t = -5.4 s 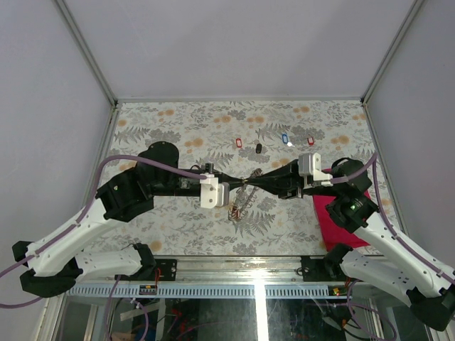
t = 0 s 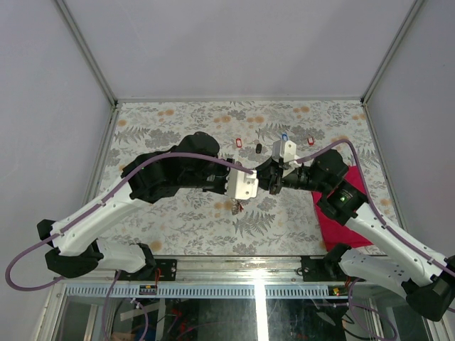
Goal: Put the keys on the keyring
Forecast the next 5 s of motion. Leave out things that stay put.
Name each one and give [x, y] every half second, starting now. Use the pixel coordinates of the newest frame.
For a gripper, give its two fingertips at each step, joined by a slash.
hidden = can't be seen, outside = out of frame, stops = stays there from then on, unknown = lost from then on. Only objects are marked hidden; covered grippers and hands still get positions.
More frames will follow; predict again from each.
large metal keyring with small rings: [243, 190] [244, 190] [245, 190] [247, 190] [248, 190] [249, 190] stops
robot's left gripper: [234, 174]/[234, 174] [237, 173]/[237, 173] [238, 174]/[238, 174] [238, 173]/[238, 173] [238, 174]/[238, 177] [234, 169]/[236, 181] [234, 164]/[240, 179] [231, 162]/[244, 181] [234, 159]/[249, 179] [241, 160]/[255, 178] [246, 163]/[254, 175]
robot's right gripper: [240, 175]/[240, 175] [243, 172]/[243, 172] [243, 169]/[243, 169] [242, 167]/[242, 167] [242, 167]/[242, 167] [249, 167]/[249, 167] [255, 175]/[255, 175] [256, 176]/[256, 176] [257, 175]/[257, 175] [256, 178]/[256, 178] [254, 182]/[254, 182]

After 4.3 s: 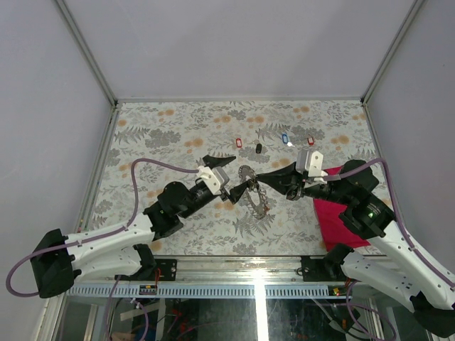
robot's left gripper: [238, 159]/[254, 178] [243, 161]/[254, 177] [248, 165]/[252, 170] [249, 162]/[252, 166] [244, 155]/[247, 158] [239, 155]/[242, 159] [243, 160]/[245, 165] [243, 151]/[245, 156] [240, 151]/[241, 154] [234, 151]/[236, 154] [230, 152]/[233, 155]
robot's right gripper: [256, 176]/[256, 176] [254, 181]/[254, 181] [253, 182]/[253, 182] [253, 182]/[253, 178] [262, 169]/[266, 157] [254, 167]/[259, 154] [251, 175]/[253, 163] [254, 183]/[255, 173] [256, 184]/[257, 174] [261, 176]/[264, 166] [264, 158]/[265, 151]

